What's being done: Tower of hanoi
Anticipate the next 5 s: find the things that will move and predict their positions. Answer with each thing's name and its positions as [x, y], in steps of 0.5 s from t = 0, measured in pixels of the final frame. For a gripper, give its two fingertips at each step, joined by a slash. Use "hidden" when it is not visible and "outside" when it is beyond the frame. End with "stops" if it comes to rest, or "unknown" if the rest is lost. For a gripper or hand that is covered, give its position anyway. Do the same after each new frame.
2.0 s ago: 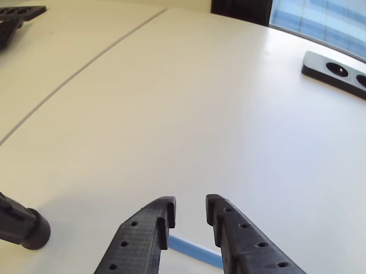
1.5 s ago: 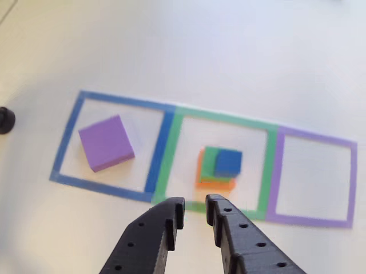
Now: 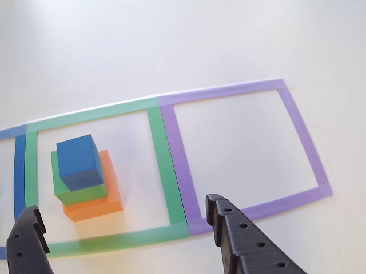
small blue cube: [80, 163] [121, 196] [119, 199] [126, 207] [136, 216] [145, 223] [154, 230] [163, 232] [171, 228] [179, 223] [180, 223]
green cube: [78, 175] [115, 211] [112, 215] [118, 223] [126, 233] [134, 241] [141, 247] [149, 249] [157, 246] [165, 244] hidden
black robot gripper: [33, 208]/[212, 197] [24, 210]/[212, 197] [24, 210]/[212, 197] [26, 210]/[212, 197] [29, 209]/[212, 197] [41, 207]/[212, 197] [68, 202]/[212, 197] [93, 199]/[212, 197] [116, 198]/[213, 197] [138, 198]/[214, 197] [143, 197]/[214, 197]

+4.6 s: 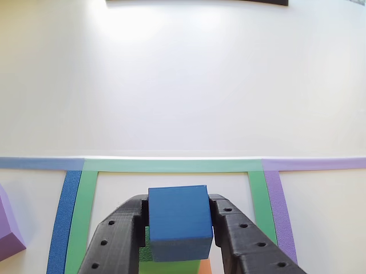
small blue cube: [180, 223] [180, 223] [180, 223] [180, 223] [180, 223] [180, 223] [180, 223] [180, 222] [179, 221] [179, 220] [170, 234]
green cube: [167, 243] hidden hidden [244, 166] [283, 211] hidden hidden hidden hidden hidden hidden
black robot gripper: [143, 197]/[214, 197] [143, 197]/[214, 197] [143, 197]/[214, 197] [143, 197]/[214, 197] [143, 197]/[214, 197] [143, 197]/[214, 197] [143, 197]/[214, 197] [136, 197]/[214, 197] [118, 197]/[214, 197] [94, 198]/[213, 197] [116, 200]/[213, 197]

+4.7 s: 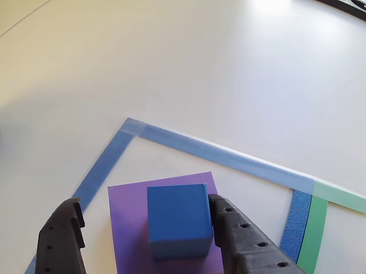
small blue cube: [180, 220] [163, 243] [118, 177] [69, 109] [20, 107] hidden hidden hidden hidden hidden hidden
green cube: hidden hidden [243, 211] [176, 117] [123, 105] [96, 148] [93, 176] [98, 188] [106, 201] [114, 210] [121, 217]
black robot gripper: [75, 200]/[213, 197] [143, 200]/[212, 197] [179, 200]/[212, 197] [170, 199]/[212, 197] [109, 199]/[212, 197] [22, 211]/[212, 197] [0, 218]/[212, 197] [0, 218]/[212, 197] [0, 218]/[212, 197] [4, 216]/[212, 197] [9, 214]/[212, 197]

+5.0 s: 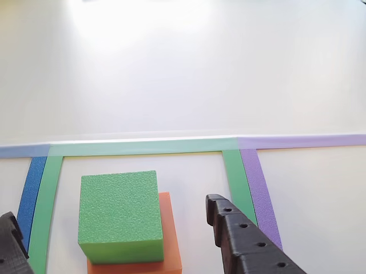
small blue cube: hidden hidden hidden hidden [1, 268] [2, 237] [4, 197] hidden hidden hidden hidden
green cube: [121, 217] [143, 215] [152, 215] [165, 211] [169, 210] stops
black robot gripper: [9, 214]/[212, 197] [44, 205]/[212, 197] [89, 199]/[212, 197] [115, 197]/[214, 197] [119, 197]/[215, 197] stops

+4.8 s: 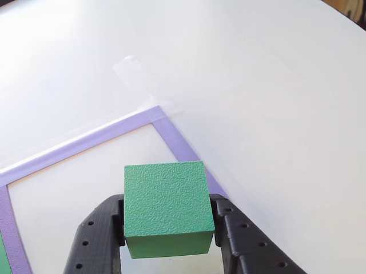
small blue cube: hidden hidden hidden hidden hidden hidden hidden [101, 81] [94, 138] [99, 162] [99, 172]
green cube: [169, 210] [169, 210] [169, 210] [167, 208] [183, 241] [229, 219] [281, 182] [334, 144] hidden hidden hidden
black robot gripper: [119, 197]/[215, 197] [119, 197]/[215, 197] [119, 197]/[215, 197] [96, 198]/[214, 197] [126, 197]/[213, 197] [139, 197]/[212, 197] [144, 197]/[212, 197] [148, 197]/[212, 197] [69, 203]/[212, 197] [36, 207]/[212, 197] [33, 207]/[212, 197]

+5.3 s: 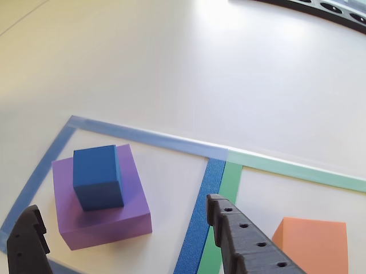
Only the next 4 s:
small blue cube: [98, 178] [125, 192] [138, 193] [151, 194] [164, 195] [177, 205] [180, 207] stops
black robot gripper: [33, 207]/[212, 197] [33, 207]/[212, 197] [60, 204]/[212, 197] [87, 200]/[212, 197] [113, 197]/[212, 197] [138, 197]/[214, 197] [143, 197]/[214, 197] stops

